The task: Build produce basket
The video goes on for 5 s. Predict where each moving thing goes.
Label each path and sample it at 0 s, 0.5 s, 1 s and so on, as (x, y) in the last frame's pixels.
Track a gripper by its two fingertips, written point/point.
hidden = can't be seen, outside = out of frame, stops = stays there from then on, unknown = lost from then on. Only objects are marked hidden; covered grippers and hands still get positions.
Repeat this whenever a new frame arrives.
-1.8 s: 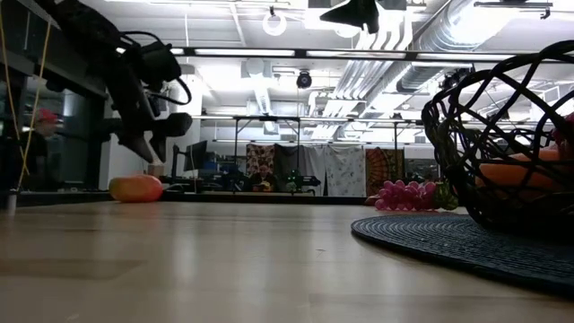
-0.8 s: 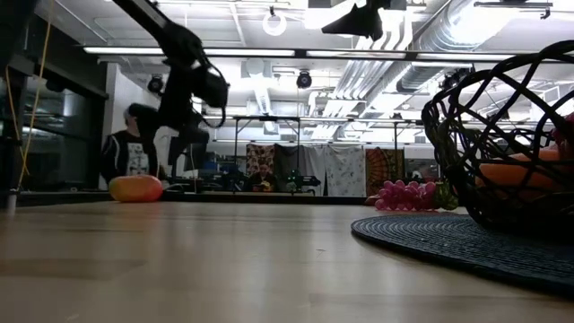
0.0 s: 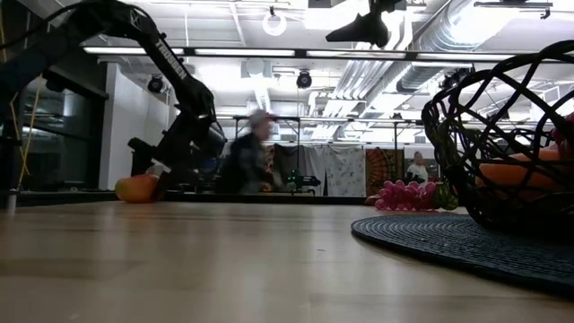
red-orange mango: (140, 188) (139, 188) (165, 161) (222, 95) (268, 42) hidden hidden (284, 0) (293, 0) (296, 1) (339, 0)
robot's left gripper: (131, 184)/(150, 197) (130, 188)/(145, 197) (157, 163)/(172, 166) (226, 106)/(240, 99) (271, 38)/(282, 22) outside outside outside outside outside outside
robot's right gripper: outside/(326, 38) outside/(326, 39) outside/(326, 38) outside/(326, 38) outside/(325, 37) outside/(312, 6) outside/(311, 6) outside/(283, 10) outside/(279, 13) outside/(278, 5) outside

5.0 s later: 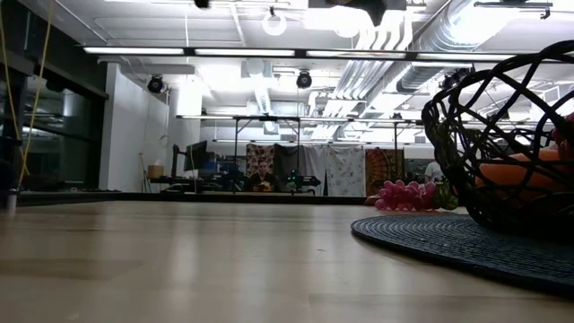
red-orange mango: (339, 0) hidden hidden hidden (530, 74) (534, 110) (538, 153) (540, 167) stops
robot's right gripper: outside outside outside outside/(539, 1) outside outside outside outside/(413, 20) outside/(345, 17) stops

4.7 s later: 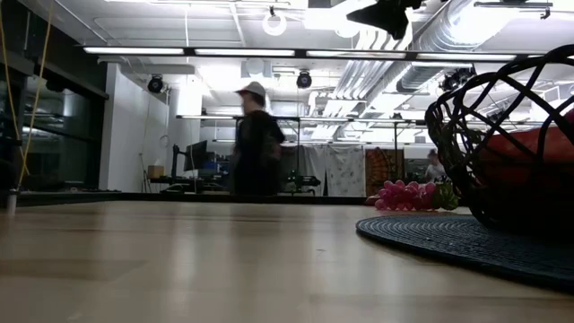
brown sweet potato: (394, 199) (394, 199) (394, 199) (394, 199) (394, 199) (394, 199) (396, 198) (401, 166) (408, 116) (390, 18) hidden
robot's right gripper: outside/(345, 17) outside/(347, 25) (370, 118)/(397, 125) (373, 168)/(400, 177) (380, 185)/(404, 194) (383, 190)/(403, 200) (392, 193)/(400, 197) (406, 178)/(413, 179) (404, 114)/(408, 115) (395, 13)/(397, 17) outside

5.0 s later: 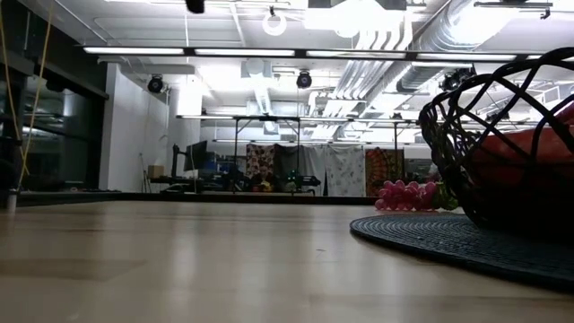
brown sweet potato: hidden hidden hidden hidden hidden hidden (492, 118) (480, 158) stops
robot's right gripper: outside outside outside outside outside (535, 56)/(524, 59) (507, 109)/(492, 110) (533, 105)/(485, 110) (447, 25)/(439, 50) outside outside

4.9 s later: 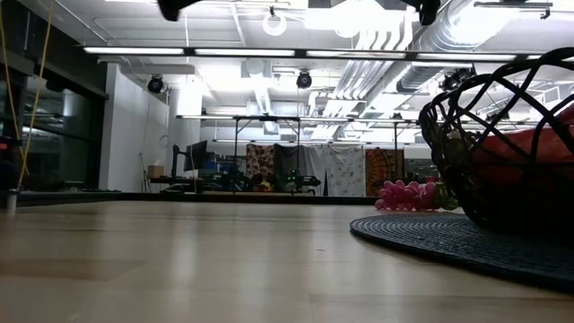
dark red grape bunch: hidden hidden hidden hidden hidden hidden hidden hidden (40, 124) (92, 87) (218, 39)
robot's left gripper: outside (102, 76)/(93, 28) outside outside outside outside outside outside (37, 134)/(65, 127) (143, 37)/(158, 16) outside
robot's right gripper: outside outside outside/(366, 10) outside/(366, 15) outside/(366, 17) outside/(367, 21) outside/(367, 22) outside/(367, 21) outside/(367, 20) outside/(366, 16) outside

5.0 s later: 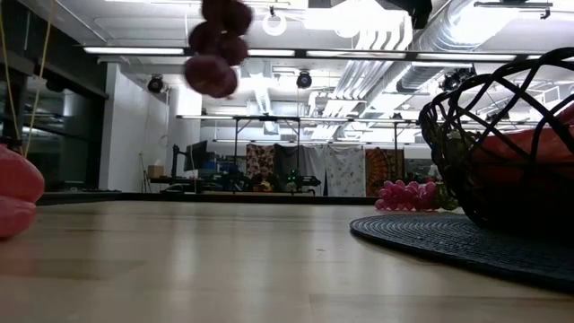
dark red grape bunch: (218, 39) (235, 45) (252, 51) (262, 49) (269, 40) (276, 31) (283, 32) (290, 35) (296, 38) (346, 18) (399, 3)

